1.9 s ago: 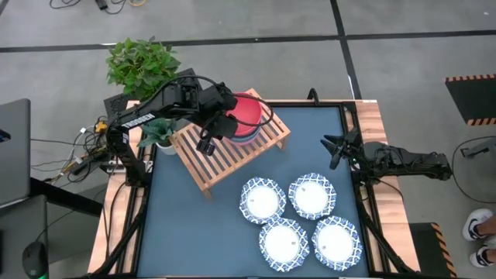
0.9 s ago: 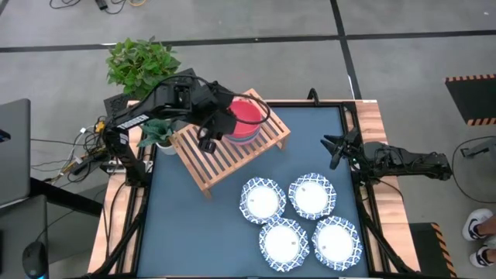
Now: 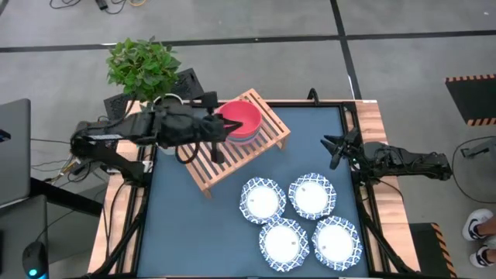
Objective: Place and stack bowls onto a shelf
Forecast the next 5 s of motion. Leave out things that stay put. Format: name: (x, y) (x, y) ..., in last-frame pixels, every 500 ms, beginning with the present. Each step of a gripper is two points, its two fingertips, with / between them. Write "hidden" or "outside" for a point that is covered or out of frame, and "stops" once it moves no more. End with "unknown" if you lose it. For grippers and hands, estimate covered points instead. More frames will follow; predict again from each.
robot's left gripper: (244, 123)/(244, 123) (245, 125)/(245, 125) (238, 124)/(238, 124) (239, 128)/(239, 128) (241, 151)/(242, 158) (239, 157)/(241, 168) (238, 161)/(240, 172) (240, 171)/(240, 182) (251, 198)/(249, 210) (247, 184)/(247, 195) (248, 189)/(246, 200)

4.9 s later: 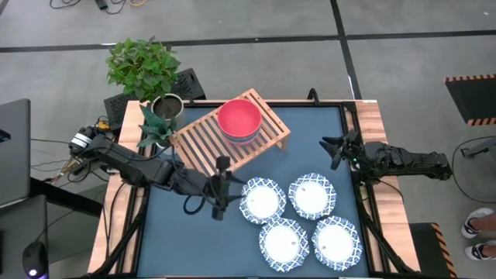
robot's left gripper: (248, 184)/(247, 194) (248, 202)/(246, 213) (258, 218)/(255, 228) (250, 216)/(247, 225) (251, 214)/(247, 224) (252, 207)/(249, 216) (251, 211)/(251, 212) (254, 215)/(254, 215) (256, 213)/(255, 216) (259, 204)/(255, 216) (255, 204)/(252, 213)
robot's right gripper: (320, 142)/(323, 138) (316, 153)/(318, 149) stops

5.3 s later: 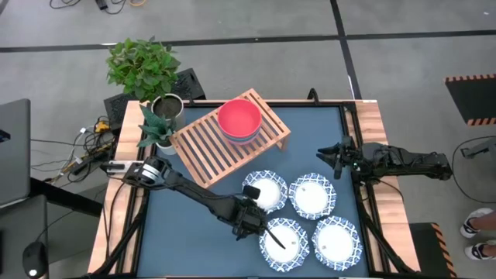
blue-rimmed paper bowl: (264, 192) (262, 197) (251, 182) (240, 167) (230, 161) (219, 154) (210, 153) stops
robot's left gripper: (254, 207)/(253, 210) (255, 212)/(255, 212) (261, 214)/(261, 215) (233, 190)/(233, 190) (226, 183)/(226, 183) (215, 174)/(215, 174) (209, 173)/(209, 173) (207, 170)/(207, 171) (206, 168)/(207, 177) (211, 167)/(212, 178) (259, 187)/(258, 200)

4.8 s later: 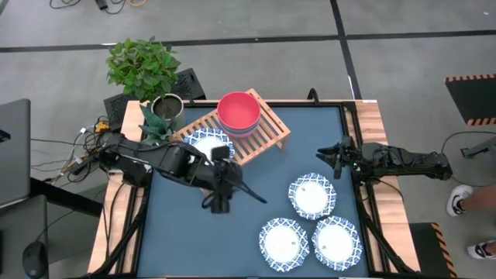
blue-rimmed paper bowl: (312, 196) (312, 196) (312, 196) (312, 196) (312, 196) (312, 196) (312, 196) (304, 200) (286, 205) (280, 205) (280, 205)
blue-rimmed paper bowl: (284, 244) (284, 244) (284, 244) (284, 244) (284, 244) (284, 244) (284, 244) (282, 247) (280, 252) stops
robot's left gripper: (236, 176)/(236, 188) (277, 193)/(277, 207) (288, 202)/(288, 213) (298, 201)/(296, 211) (298, 199)/(296, 209) (296, 195)/(296, 205) (264, 192)/(268, 200) (251, 205)/(257, 213) stops
robot's right gripper: (316, 155)/(318, 151) (316, 155)/(318, 151) (316, 156)/(318, 151) (316, 156)/(318, 151) (316, 157)/(318, 152) (312, 160)/(313, 157) (325, 164)/(325, 164) (327, 179)/(328, 178) (279, 181)/(279, 180) (311, 201)/(311, 200) (331, 225)/(332, 224)

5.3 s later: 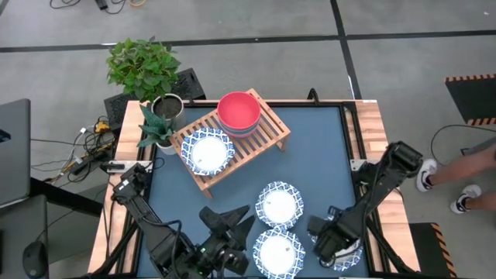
blue-rimmed paper bowl: (280, 205) (280, 205) (266, 199) (264, 198) (264, 195) (262, 190) (262, 188) (261, 186) (257, 181) stops
blue-rimmed paper bowl: (278, 253) (278, 253) (275, 256) (275, 256) (275, 256) (275, 256) (275, 256) (272, 252) (259, 235) stops
blue-rimmed paper bowl: (337, 243) (322, 234) (306, 217) (304, 215) stops
robot's left gripper: (250, 208)/(255, 216) (249, 211)/(255, 219) (249, 210)/(255, 219) (249, 210)/(255, 219) (249, 209)/(256, 218) (249, 209)/(256, 218) (249, 209)/(256, 219) (249, 209)/(256, 219) (249, 209)/(256, 219) (258, 219)/(261, 232) (251, 211)/(255, 222)
robot's right gripper: (325, 235)/(325, 235) (306, 225)/(306, 225) (287, 211)/(287, 210) (283, 238)/(283, 238) (277, 243)/(277, 243) (266, 220)/(266, 219) (283, 249)/(282, 249) (275, 240)/(275, 240) (269, 225)/(269, 225) (298, 220)/(298, 220) (327, 192)/(327, 191)

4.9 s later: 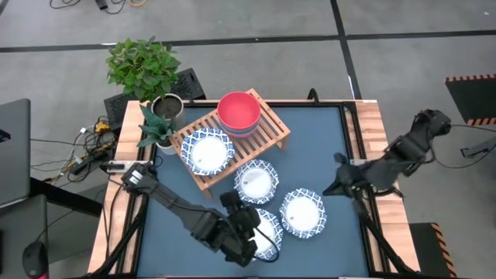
robot's left gripper: (252, 209)/(255, 220) (243, 211)/(249, 220) (231, 229)/(239, 237) (234, 238)/(232, 249) (242, 236)/(237, 244) (246, 234)/(240, 241) (244, 239)/(244, 240) (247, 244)/(247, 244) (256, 247)/(256, 247) (250, 245)/(247, 251) (249, 233)/(243, 243)

